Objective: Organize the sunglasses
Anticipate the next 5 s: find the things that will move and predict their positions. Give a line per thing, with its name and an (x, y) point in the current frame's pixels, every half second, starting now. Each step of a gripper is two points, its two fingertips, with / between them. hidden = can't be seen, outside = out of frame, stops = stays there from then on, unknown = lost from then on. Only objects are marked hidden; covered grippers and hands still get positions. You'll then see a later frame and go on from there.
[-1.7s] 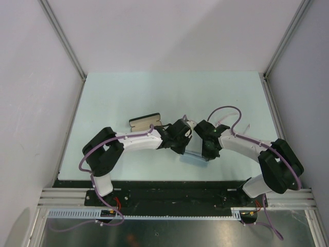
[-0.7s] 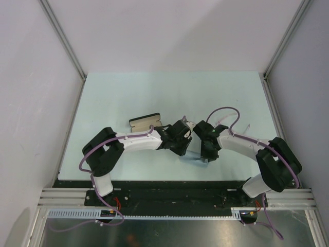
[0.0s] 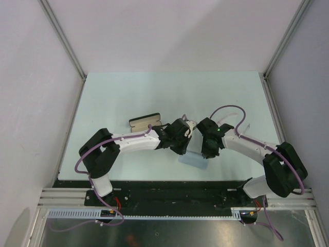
robot's left gripper: (184, 151)/(185, 152) (185, 153)/(187, 154) (187, 152)/(188, 153) (187, 150)/(189, 151) (187, 150)/(188, 151) (186, 147)/(188, 148) (185, 149)/(187, 150) (184, 149)/(186, 150) (183, 149)/(185, 150) (183, 149)/(186, 150) (178, 145)/(186, 148)
robot's right gripper: (205, 157)/(206, 157) (204, 157)/(206, 158) (206, 155)/(207, 155) (206, 152)/(207, 153) (201, 148)/(203, 148) (196, 154)/(197, 154) (198, 153)/(199, 154) (200, 154)/(201, 154) (205, 154)/(206, 154) (208, 154)/(210, 154) (209, 158)/(215, 160)

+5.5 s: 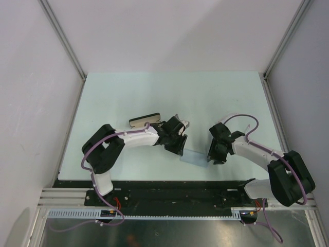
light blue cleaning cloth: (195, 158) (195, 158) (195, 158) (194, 158) (194, 158) (193, 157) (193, 157) (193, 157) (191, 157) (187, 152) (180, 144)
robot's left gripper: (177, 152)/(182, 154) (178, 153)/(183, 155) (181, 153)/(185, 154) (183, 153)/(186, 154) (183, 153)/(185, 154) (184, 153)/(184, 153) (184, 153)/(184, 153) (183, 152)/(183, 152) (182, 152)/(182, 152) (179, 148)/(179, 148) (172, 141)/(172, 141)
robot's right gripper: (208, 161)/(214, 163) (207, 159)/(212, 162) (204, 158)/(209, 160) (204, 158)/(209, 160) (204, 158)/(207, 159) (204, 158)/(206, 159) (205, 158)/(205, 159) (205, 159)/(205, 159) (204, 157)/(204, 157) (198, 151)/(198, 151) (191, 142)/(191, 142)

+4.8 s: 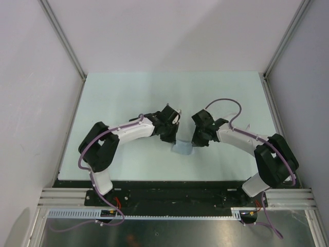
light blue cleaning cloth: (183, 147) (173, 138) (165, 134) (157, 129) (151, 128) (148, 128) (148, 128) stops
robot's left gripper: (175, 143)/(175, 143) (166, 136)/(166, 136) (157, 132)/(157, 132) (149, 129)/(149, 129) (143, 127)/(143, 127) (139, 127)/(139, 127) (138, 128)/(138, 128) (137, 129)/(137, 129) (136, 130)/(136, 130) stops
robot's right gripper: (193, 145)/(193, 145) (184, 135)/(184, 135) (173, 128)/(173, 128) (162, 122)/(162, 122) (156, 122)/(156, 122) (156, 124)/(156, 124) (156, 124)/(156, 124) (158, 124)/(158, 124) (157, 124)/(158, 124) stops

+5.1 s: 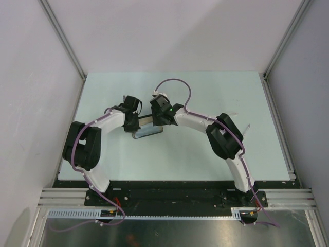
robot's left gripper: (135, 132)/(135, 132) (133, 131)/(136, 131) (135, 129)/(136, 129) (139, 131)/(139, 131) (138, 135)/(138, 135) (138, 135)/(138, 135) (136, 127)/(137, 127) stops
robot's right gripper: (154, 124)/(158, 123) (154, 125)/(156, 125) (155, 127)/(155, 127) (152, 130)/(152, 130) (152, 130)/(152, 130) (155, 130)/(155, 130) (157, 125)/(157, 125) (157, 122)/(160, 121) (158, 124)/(161, 124) (157, 125)/(160, 124) (156, 126)/(158, 125)

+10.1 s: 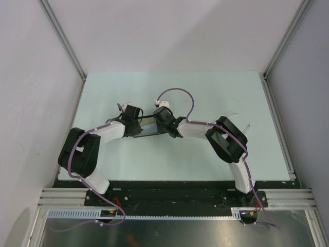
robot's left gripper: (137, 132)/(138, 131) (134, 132)/(137, 131) (134, 133)/(137, 132) (132, 129)/(138, 126) (123, 119)/(139, 113) (123, 114)/(140, 110) (123, 109)/(140, 107) (124, 108)/(141, 106) (125, 108)/(142, 106) (126, 108)/(143, 106) (130, 107)/(147, 106)
robot's right gripper: (161, 128)/(161, 128) (161, 128)/(161, 128) (160, 126)/(162, 125) (161, 117)/(165, 117) (191, 116)/(205, 117) (215, 112)/(233, 119) (250, 123)/(264, 137) (255, 136)/(267, 151) (245, 137)/(255, 148) (240, 134)/(248, 141) (243, 139)/(243, 139)

